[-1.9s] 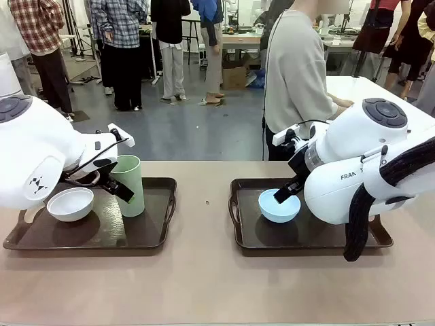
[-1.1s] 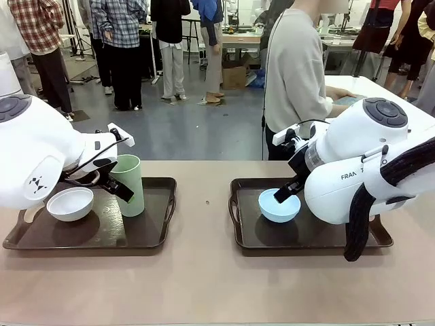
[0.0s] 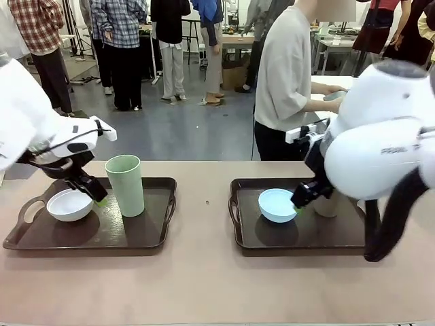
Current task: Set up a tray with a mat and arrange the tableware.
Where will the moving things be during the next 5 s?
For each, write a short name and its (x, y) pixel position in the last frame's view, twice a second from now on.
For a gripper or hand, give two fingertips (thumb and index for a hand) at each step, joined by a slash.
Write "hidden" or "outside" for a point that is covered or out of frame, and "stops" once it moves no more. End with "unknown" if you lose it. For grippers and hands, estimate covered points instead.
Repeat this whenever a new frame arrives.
light blue cloth mat: (343, 100) (325, 106) (307, 112) (280, 117) (225, 115) (199, 116) (178, 117) (154, 126) (132, 135) (114, 139) (107, 139)
hand on the left: (345, 101)/(351, 105) (320, 104)/(325, 110) (296, 107)/(299, 114) (265, 108)/(265, 115) (217, 103)/(208, 105) (195, 106)/(191, 107) (170, 105)/(169, 106) (145, 113)/(145, 114) (122, 121)/(121, 122) (99, 125)/(90, 126) (89, 124)/(76, 127)
hand on the right: (341, 90)/(349, 91) (328, 97)/(334, 99) (314, 104)/(320, 106) (293, 110)/(295, 114) (245, 114)/(239, 120) (214, 114)/(210, 120) (195, 117)/(193, 123) (171, 125)/(171, 132) (152, 134)/(152, 141) (142, 136)/(143, 143) (139, 132)/(141, 138)
robot's left gripper: (103, 203)/(80, 187) (76, 214)/(49, 199) (80, 209)/(53, 194) (46, 168)/(29, 171) outside outside stops
robot's right gripper: (322, 195)/(296, 209) (397, 212)/(358, 230) (388, 209)/(351, 224) (425, 192)/(393, 180) outside outside outside stops

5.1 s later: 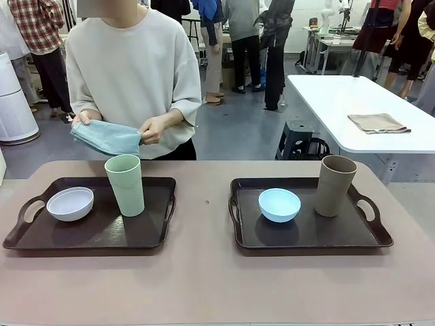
light blue cloth mat: (107, 139) (106, 139) (112, 138) (121, 136) (113, 137) (108, 139) (117, 142) (126, 137) (126, 138) stops
hand on the left: (88, 124)/(74, 127) (86, 125)/(73, 129) (94, 126)/(81, 130) (105, 122)/(92, 126) (97, 115)/(84, 122) (111, 108)/(105, 113) (128, 111)/(128, 121) (128, 111)/(124, 120) (124, 112)/(118, 123) (122, 110)/(118, 123) (113, 112)/(109, 121)
hand on the right: (139, 131)/(141, 137) (137, 129)/(139, 136) (143, 128)/(144, 134) (152, 130)/(152, 136) (142, 139)/(145, 146) (132, 121)/(128, 130) (129, 112)/(133, 123) (133, 116)/(130, 126) (128, 113)/(125, 122) (124, 113)/(123, 119) (133, 113)/(130, 119)
robot's left gripper: outside outside outside outside outside outside outside (21, 141)/outside (43, 156)/(10, 154) (50, 167)/(18, 166) (52, 169)/(21, 169)
robot's right gripper: outside outside outside outside (363, 146)/(349, 134) (289, 159)/(271, 170) (284, 160)/(266, 173) (255, 147)/(241, 165) (199, 155)/(194, 175) (173, 173)/(169, 193) (170, 172)/(165, 190)

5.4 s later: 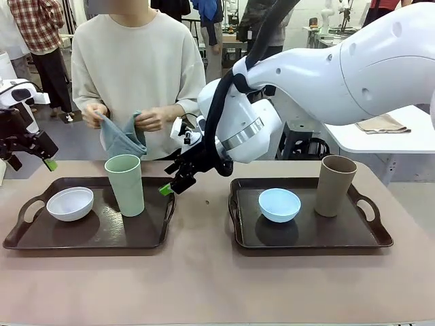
green cup: (126, 185) (126, 185) (126, 185) (126, 185) (126, 183) (125, 183) (125, 183) (123, 183) (123, 180) (121, 165) (101, 115)
white bowl: (70, 204) (70, 204) (70, 204) (70, 204) (70, 204) (70, 204) (70, 204) (70, 203) (68, 199) (63, 195) (28, 148)
light blue cloth mat: (123, 139) (119, 135) (114, 126) (112, 119) (119, 121) (127, 120) (126, 120) (111, 130) (115, 133) (120, 132) (122, 120)
hand on the left: (105, 113)/(101, 120) (64, 104)/(60, 111) (53, 85)/(46, 88) (67, 58)/(67, 63) (97, 64)/(100, 71) (109, 86)/(113, 93) (99, 86)/(102, 95) (102, 85)/(93, 91) (104, 90)/(97, 95) (85, 91)/(82, 96) (49, 64)/(51, 70)
hand on the right: (139, 113)/(135, 119) (164, 112)/(163, 117) (174, 118)/(174, 123) (169, 125)/(165, 133) (134, 98)/(130, 102) (126, 83)/(121, 85) (135, 92)/(130, 96) (125, 91)/(123, 94) (117, 91)/(114, 95) (142, 96)/(140, 100) outside
robot's left gripper: (53, 169)/(22, 169) (54, 173)/(23, 174) (62, 182)/(32, 184) (63, 185)/(35, 188) (72, 194)/(44, 197) (71, 198)/(43, 200) (65, 205)/(47, 205) (63, 203)/(51, 203) (59, 202)/(56, 202) (53, 203)/(51, 203) (9, 152)/(7, 152)
robot's right gripper: (167, 173)/(162, 192) (151, 178)/(145, 195) (147, 176)/(140, 193) (139, 185)/(133, 202) (133, 181)/(127, 199) (129, 183)/(123, 201) (125, 187)/(121, 198) (120, 192)/(120, 195) (123, 188)/(120, 198) (125, 177)/(119, 192) (110, 116)/(99, 133)

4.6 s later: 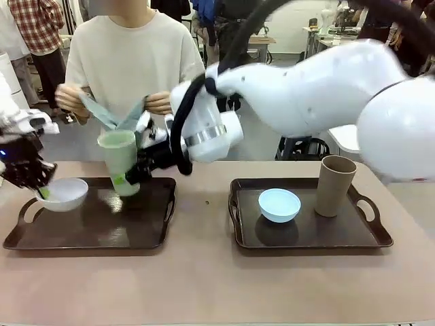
green cup: (120, 162) (96, 103) (92, 106) (92, 104) (92, 104) (92, 104) (92, 104) (91, 104) (91, 104) (91, 104) (95, 108)
white bowl: (62, 194) (20, 136) (12, 124) (12, 124) (12, 124) (12, 124) (12, 124) (12, 124) (12, 124) (12, 124) (18, 134)
light blue cloth mat: (121, 132) (122, 117) (119, 92) (105, 126) (95, 180) (91, 209) (91, 223) stops
hand on the left: (81, 91)/(79, 96) (41, 57)/(44, 64) (40, 25)/(42, 29) (14, 79)/(12, 85) (0, 170)/(0, 177) (1, 217)/(0, 230) (36, 189)/(30, 202) (64, 173)/(50, 183) (68, 157)/(67, 162) (113, 160)/(111, 166) (103, 161)/(99, 167)
hand on the right: (148, 97)/(145, 101) outside outside outside (155, 164)/(152, 177) (150, 213)/(146, 225) (165, 187)/(170, 197) (174, 174)/(179, 179) (188, 153)/(190, 158) (207, 161)/(211, 166) (201, 162)/(204, 167)
robot's left gripper: (48, 199)/(46, 199) (0, 140)/outside outside outside outside outside outside outside outside outside outside
robot's right gripper: (123, 168)/(117, 183) (106, 111)/(94, 128) (104, 114)/(91, 132) stops

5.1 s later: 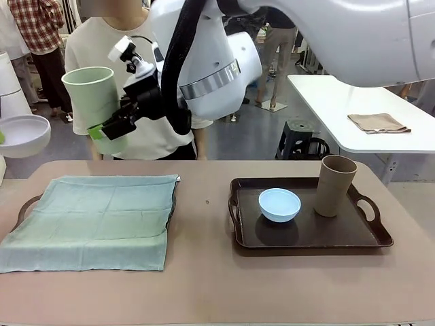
green cup: (96, 109) (116, 146) (122, 160) (124, 170) (126, 178) (127, 185) (128, 191) (130, 194) stops
white bowl: (19, 136) (37, 169) (47, 179) (56, 183) (65, 187) (74, 193) (81, 198) (85, 202) stops
hand on the left: (101, 162)/(97, 168) outside outside outside outside outside outside outside (330, 152)/(334, 157) (358, 138)/(362, 145) (386, 124)/(390, 133)
hand on the right: (199, 162)/(203, 167) outside outside outside outside outside outside outside outside outside (355, 110)/(364, 112)
robot's left gripper: (1, 140)/outside (23, 176)/(22, 176) (30, 187)/(28, 187) (32, 186)/(31, 186) (54, 194)/(53, 194) (61, 203)/(59, 203) (69, 202)/(67, 203) (78, 205)/(63, 207) (77, 205)/(63, 208) (76, 203)/(56, 207) (62, 188)/(40, 189)
robot's right gripper: (105, 117)/(93, 134) (122, 148)/(111, 164) (127, 165)/(117, 181) (126, 170)/(117, 186) (126, 183)/(120, 201) (126, 188)/(121, 206) (127, 194)/(123, 211) (131, 194)/(126, 214) (138, 194)/(131, 214) (162, 195)/(152, 213) (200, 186)/(183, 199)

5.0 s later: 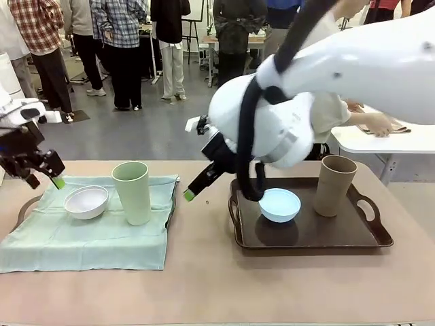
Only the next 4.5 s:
beige cloth mat: (379, 124) (377, 123) (372, 122) (365, 126) (348, 127) (320, 127) (290, 130) (276, 135) (279, 142) (281, 144)
hand on the left: (386, 124)/(390, 133) (385, 123)/(388, 132) (382, 122)/(380, 130) (368, 125)/(367, 133) outside outside (269, 119)/(267, 127) (254, 124)/(248, 131) (255, 130)/(249, 136) (258, 131)/(251, 136)
hand on the right: (355, 110)/(364, 112) (362, 111)/(371, 113) (363, 110)/(374, 111) (363, 115)/(374, 116) outside outside outside (297, 125)/(304, 129) (304, 132)/(310, 137) (306, 134)/(313, 139)
robot's left gripper: (62, 188)/(40, 189) (66, 162)/(43, 157) (82, 156)/(57, 148) (78, 156)/(53, 149) (79, 156)/(54, 149) (79, 156)/(54, 149) (74, 142)/(53, 143) (50, 132)/(32, 140) (42, 133)/(23, 142) outside
robot's right gripper: (200, 186)/(183, 199) (254, 168)/(226, 176) (274, 151)/(237, 157) (273, 155)/(237, 161) (273, 155)/(237, 161) (275, 154)/(239, 161) (366, 147)/(329, 141) outside/(433, 124) outside outside

